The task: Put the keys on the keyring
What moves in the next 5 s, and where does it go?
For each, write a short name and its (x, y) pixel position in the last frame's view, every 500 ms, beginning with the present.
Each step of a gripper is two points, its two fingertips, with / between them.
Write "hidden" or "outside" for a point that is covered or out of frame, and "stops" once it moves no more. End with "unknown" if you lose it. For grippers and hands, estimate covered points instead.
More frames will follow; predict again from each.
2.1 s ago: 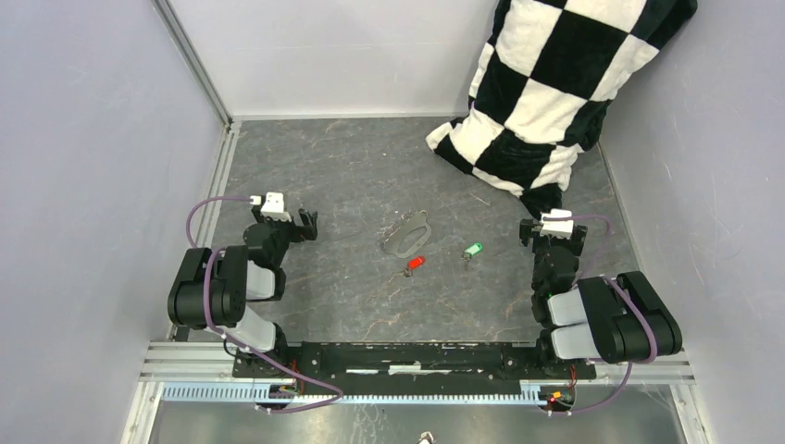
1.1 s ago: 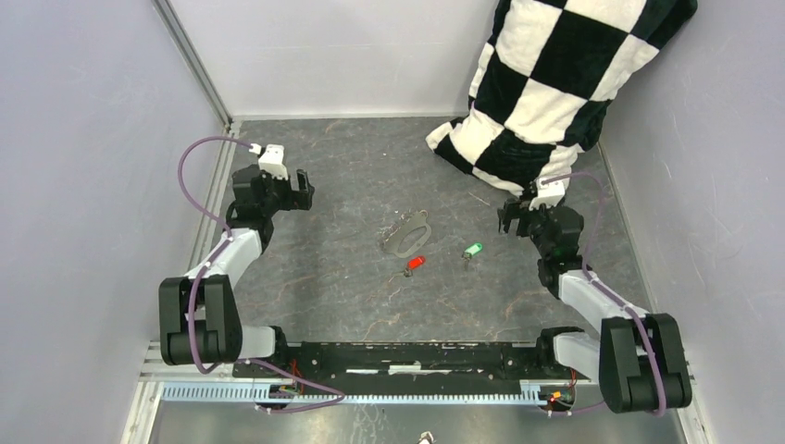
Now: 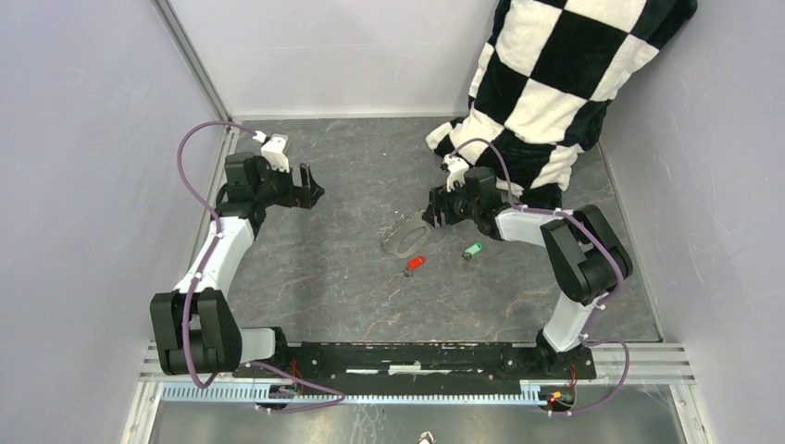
grey metal keyring plate: (406, 234) (406, 234) (394, 228) (398, 211) (389, 244) (372, 262) (360, 263) (360, 264) (363, 270) (366, 270) (370, 268)
robot's left gripper: (294, 185)/(321, 190) (294, 186)/(322, 191) (299, 187)/(322, 192) (311, 174)/(329, 194) (348, 218)/(348, 249) (355, 235)/(354, 249) (353, 242)/(353, 242) (351, 244)/(351, 244) (352, 254)/(352, 254) (351, 257)/(351, 257) (351, 247)/(349, 269)
robot's right gripper: (424, 216)/(441, 208) (422, 212)/(428, 210) (422, 212)/(422, 212) (400, 196)/(400, 196) (382, 222)/(382, 222) (362, 239)/(362, 239) (350, 238)/(350, 238) (350, 245)/(353, 224) (367, 247)/(367, 232) (356, 257)/(354, 247) (353, 251)/(353, 251)

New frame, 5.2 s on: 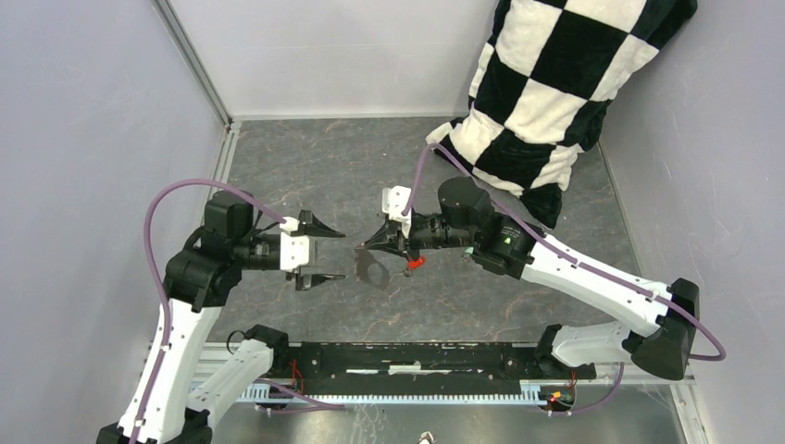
robot's left gripper: (345, 238)/(346, 274) (351, 237)/(352, 255) (355, 240)/(355, 249) (355, 247)/(355, 247) (356, 248)/(356, 248) (363, 246)/(363, 246) (363, 246)/(363, 246) (363, 245)/(363, 245) (362, 245)/(362, 245) (361, 234)/(361, 248) (361, 243)/(360, 251)
robot's right gripper: (365, 244)/(365, 244) (366, 234)/(366, 234) (361, 243)/(361, 243) (357, 246)/(357, 246) (353, 252)/(354, 244) (394, 245)/(398, 226) (378, 256)/(379, 239) (365, 258)/(365, 249) (366, 245)/(366, 245) (369, 241)/(369, 241) (368, 248)/(368, 248)

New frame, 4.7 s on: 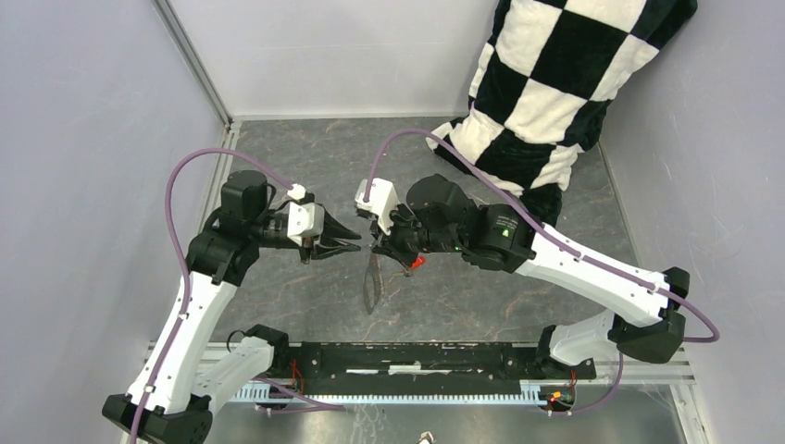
robot's left gripper: (361, 239)/(361, 247) (361, 244)/(361, 251) (360, 249)/(360, 252) (359, 250)/(359, 253) (358, 252)/(358, 252) (359, 253)/(359, 253) (359, 253)/(359, 253) (358, 254)/(358, 254) (358, 254)/(358, 254) (359, 236)/(357, 264) (357, 248)/(356, 258)

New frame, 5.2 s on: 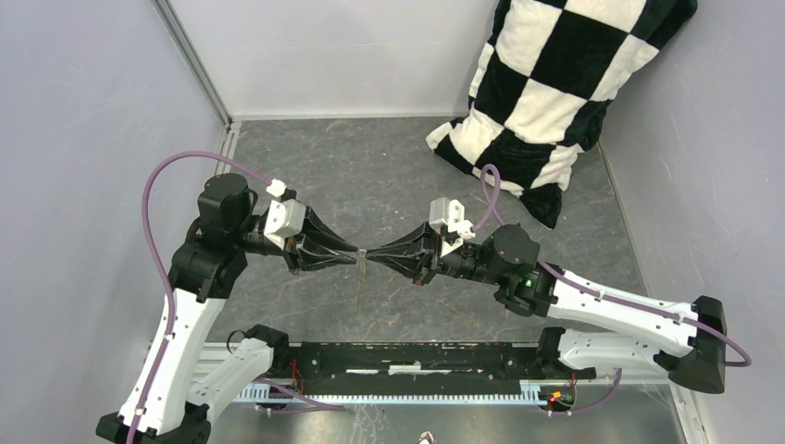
robot's left gripper: (357, 251)/(356, 260) (357, 258)/(357, 258) (356, 257)/(356, 257) (356, 255)/(356, 255) (355, 255)/(355, 255) (355, 243)/(354, 266) (356, 246)/(355, 259) (356, 256)/(356, 261) (355, 262)/(354, 262) (353, 267)/(353, 267) (350, 269)/(350, 269)
robot's right gripper: (366, 252)/(366, 252) (360, 256)/(360, 256) (357, 250)/(360, 236) (352, 251)/(352, 246) (357, 252)/(357, 252) (369, 254)/(369, 254) (372, 250)/(372, 250) (362, 253)/(362, 253) (360, 256)/(360, 256) (356, 260)/(356, 260) (357, 267)/(357, 259)

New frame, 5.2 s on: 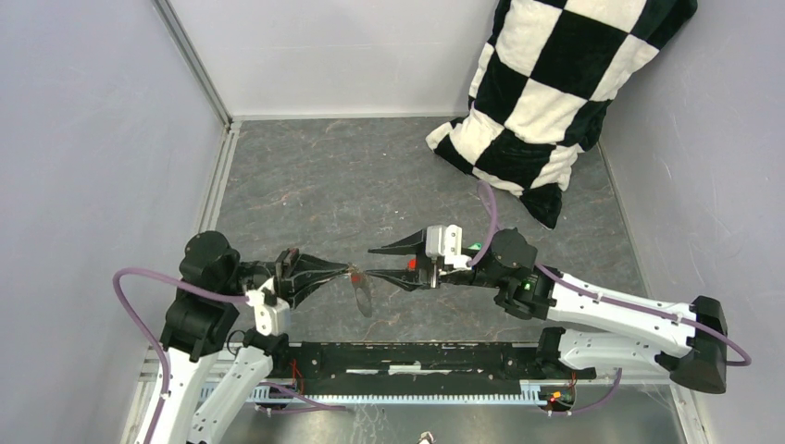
grey metal keyring plate: (362, 292) (353, 283) (345, 283) (346, 284) (347, 285) (348, 286) (351, 287) (347, 291) (346, 294) (350, 288) (347, 286)
robot's right gripper: (366, 269)/(368, 250) (372, 262)/(376, 243) (373, 261)/(377, 243) (356, 258)/(358, 240) (345, 266)/(344, 252) (344, 270)/(343, 259) (344, 267)/(342, 250) (343, 271)/(341, 260) stops

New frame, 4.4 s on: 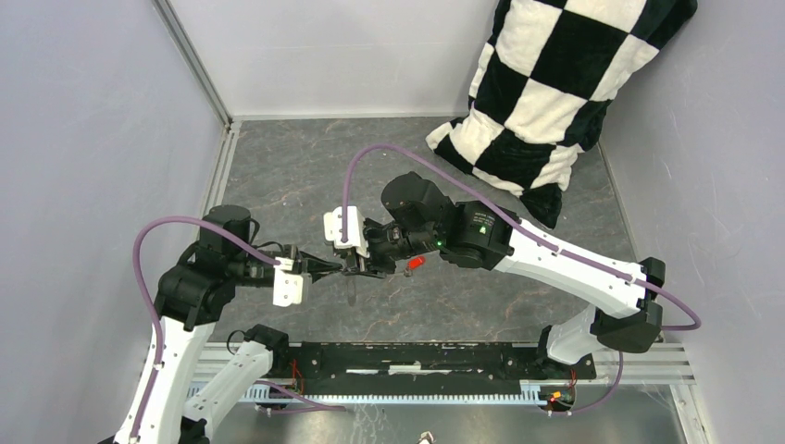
robot's left gripper: (342, 268)/(342, 268) (342, 268)/(342, 268) (342, 265)/(342, 268) (344, 261)/(344, 271) (350, 252)/(350, 260) (351, 260)/(351, 264) (350, 264)/(350, 264) (346, 270)/(346, 270) (343, 279)/(343, 279) (345, 275)/(345, 275) (347, 267)/(347, 267)
robot's right gripper: (343, 272)/(341, 259) (342, 267)/(342, 261) (342, 263)/(342, 263) (356, 256)/(356, 256) (353, 255)/(353, 255) (350, 257)/(350, 257) (346, 259)/(346, 259) (353, 278)/(352, 256) (362, 278)/(362, 260) (352, 272)/(352, 257) (344, 273)/(343, 265)

